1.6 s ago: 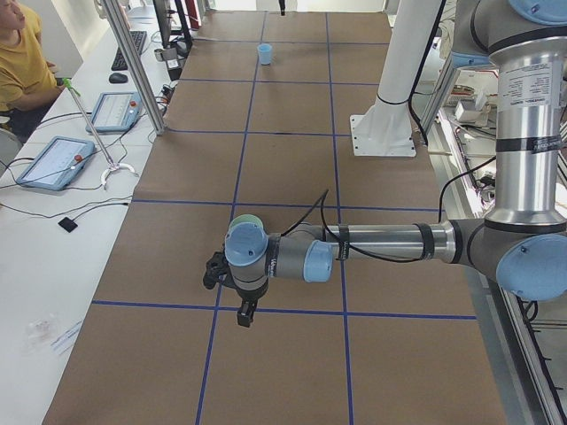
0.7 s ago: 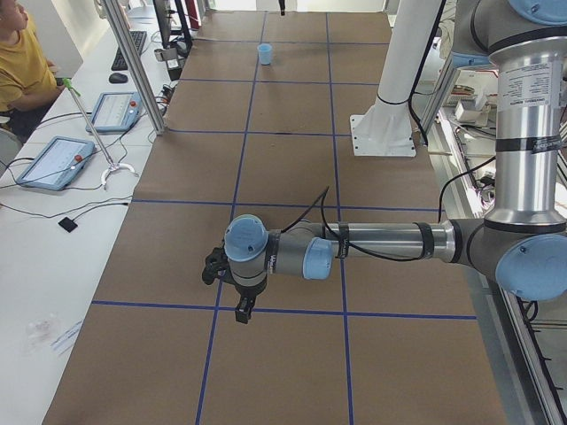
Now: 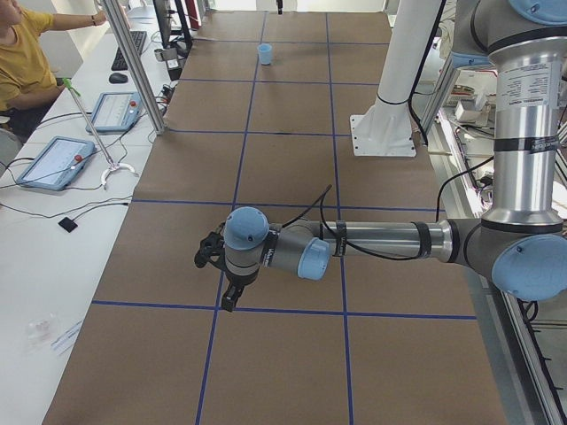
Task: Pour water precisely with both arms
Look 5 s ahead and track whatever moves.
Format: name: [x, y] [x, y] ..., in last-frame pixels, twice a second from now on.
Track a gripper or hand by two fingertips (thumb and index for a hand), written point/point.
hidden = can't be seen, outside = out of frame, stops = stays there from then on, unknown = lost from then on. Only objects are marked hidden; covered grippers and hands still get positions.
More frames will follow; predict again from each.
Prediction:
light green bowl: hidden hidden [245, 230] [245, 230] [245, 230] [245, 230] [246, 227] [251, 198] [256, 170] [262, 141] [278, 128]
red drink can: hidden hidden [64, 71] [62, 72] [60, 73] [57, 74] [55, 73] [54, 73] [54, 74] [53, 74] [51, 56]
hand on the left: outside outside [54, 53]/[58, 58] [53, 54]/[57, 59] [50, 55]/[55, 61] [48, 56]/[53, 63] [46, 55]/[51, 62] [45, 55]/[50, 61] [43, 55]/[48, 61] [42, 55]/[46, 60] [38, 58]/[43, 61]
hand on the right: [104, 15]/[107, 13] [87, 35]/[91, 38] [70, 54]/[75, 62] [60, 63]/[67, 73] [58, 63]/[64, 73] [55, 64]/[61, 73] [54, 63]/[60, 73] [53, 63]/[59, 73] [52, 63]/[58, 73] [50, 63]/[57, 73] [45, 45]/[54, 51]
robot's left gripper: [221, 295]/[239, 268] [202, 269]/[223, 245] [218, 253]/[234, 229] [234, 254]/[244, 231] [240, 255]/[248, 234] [240, 253]/[247, 236] [242, 239]/[243, 237] [238, 209]/[238, 209] [247, 173]/[247, 173] [263, 148]/[264, 147] [279, 132]/[280, 132]

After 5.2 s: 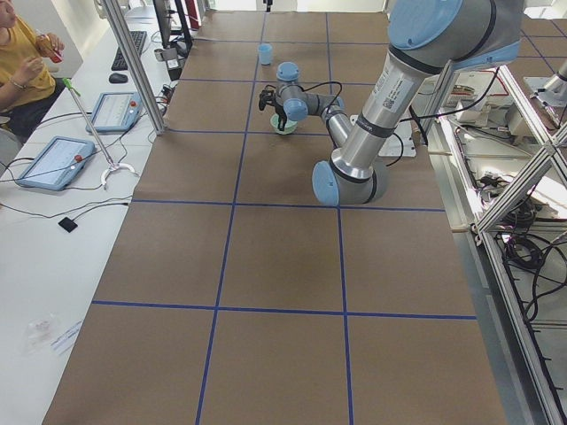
red drink can: [51, 50] [48, 41] [43, 33] [35, 16] [39, 26] [47, 46] [53, 53] [59, 60] [64, 66] stops
hand on the left: [37, 58]/[43, 61] [37, 59]/[43, 62] [36, 59]/[42, 63] [36, 60]/[42, 63] [36, 60]/[42, 63] [37, 60]/[42, 64] [42, 59]/[48, 64] [48, 58]/[53, 64] [52, 57]/[59, 64] stops
hand on the right: [43, 39]/[52, 44] [39, 30]/[48, 31] [33, 23]/[41, 24] [26, 9]/[35, 11] [32, 18]/[40, 20] [41, 35]/[49, 37] [47, 42]/[55, 47] [53, 50]/[62, 57] [58, 58]/[67, 66] stops
robot's left gripper: [282, 131]/[282, 131] [282, 133]/[282, 130] [271, 133]/[275, 119] [268, 147]/[277, 132] [248, 196]/[265, 179] [238, 258]/[258, 235] [246, 280]/[265, 254] stops
robot's right gripper: [268, 12]/[265, 4] [268, 12]/[265, 4] [268, 12]/[264, 4] [268, 11]/[265, 3] [270, 17]/[270, 11] [271, 31]/[274, 23] [272, 46]/[278, 37] [273, 54]/[281, 46] [267, 62]/[275, 53] stops

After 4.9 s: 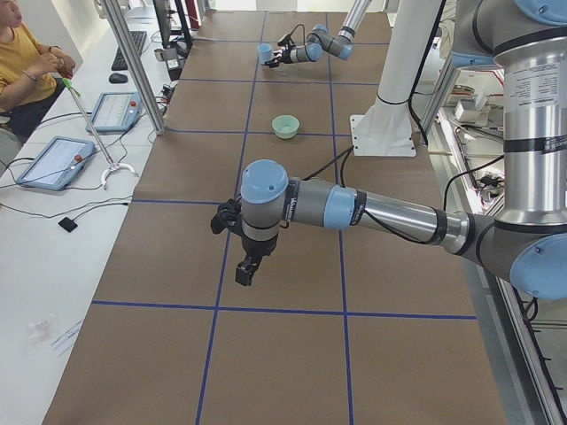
light blue cup: [265, 54] [265, 53] [264, 52] [261, 48] [259, 45] [255, 44] [255, 51] [257, 59] [259, 67] [266, 76] [274, 85]
hand on the left: [54, 55]/[60, 61] [54, 55]/[60, 62] [55, 59]/[60, 65] [58, 69]/[63, 74] [61, 78]/[66, 83] outside outside outside outside outside outside
hand on the right: [58, 58]/[66, 67] [57, 57]/[64, 67] [63, 50]/[70, 59] [82, 33]/[88, 37] [100, 16]/[105, 14] [82, 39]/[89, 38] outside outside outside outside outside
robot's left gripper: [247, 282]/[266, 256] [247, 282]/[266, 256] [247, 282]/[266, 255] [247, 282]/[266, 255] [248, 283]/[266, 256] [251, 287]/[267, 259] [255, 297]/[266, 266] [260, 303]/[269, 272] [261, 305]/[270, 273] [261, 306]/[270, 273] [264, 311]/[272, 278]
robot's right gripper: [265, 63]/[273, 54] [261, 58]/[270, 49] [258, 57]/[267, 48] [256, 55]/[264, 48] [253, 49]/[260, 43] [248, 48]/[255, 41] [245, 53]/[249, 45] [247, 65]/[248, 57] [257, 79]/[254, 71] [269, 91]/[261, 83] [279, 98]/[268, 92]

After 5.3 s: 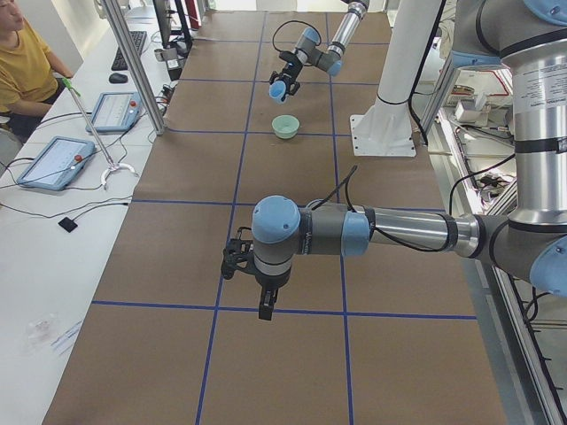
light blue cup: [278, 90] [280, 94] [283, 97] [284, 98] [285, 100] stops
robot's left gripper: [268, 315]/[276, 282] [271, 320]/[277, 286] [271, 321]/[277, 287] [271, 323]/[277, 289] [272, 325]/[278, 291] [272, 325]/[278, 291] [273, 328]/[279, 294] stops
robot's right gripper: [282, 103]/[270, 97] [285, 105]/[273, 100] [287, 108]/[274, 103] [289, 109]/[277, 103] stops

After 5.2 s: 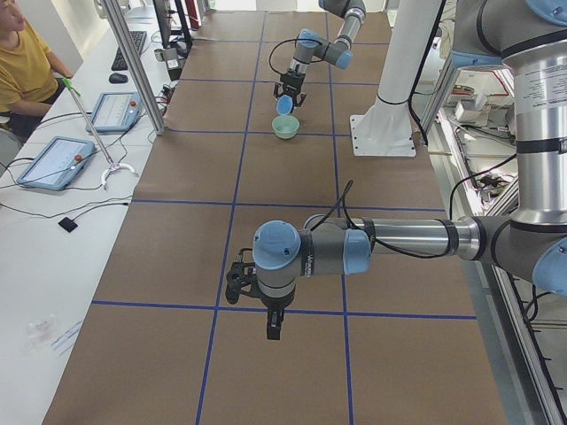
light blue cup: [285, 104] [284, 102] [282, 99] [278, 95] [267, 84] [257, 74] [253, 65] [254, 56] [258, 53] stops
robot's right gripper: [290, 113]/[278, 108] [291, 113]/[278, 108] [290, 112]/[278, 106] [281, 105]/[270, 99] [269, 96]/[262, 89] [256, 85]/[252, 77] [249, 75]/[249, 66] [247, 64]/[250, 56] [251, 55]/[255, 47] [254, 59]/[258, 51] [255, 60]/[260, 53]

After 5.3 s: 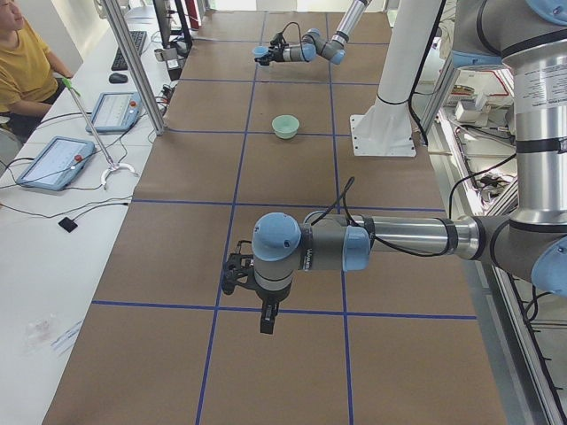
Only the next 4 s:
robot's left gripper: [268, 326]/[275, 292] [267, 326]/[274, 292] [267, 325]/[274, 291] [267, 326]/[274, 292] [268, 326]/[275, 292] [269, 327]/[275, 292] [269, 327]/[276, 292] [265, 322]/[272, 288] [251, 294]/[257, 261]
robot's right gripper: [255, 60]/[260, 52] [255, 60]/[262, 51] [255, 59]/[262, 50] [254, 53]/[261, 44] [252, 50]/[259, 41] [254, 59]/[259, 47] [250, 60]/[251, 48] [246, 38]/[244, 26] [252, 13]/[246, 2]

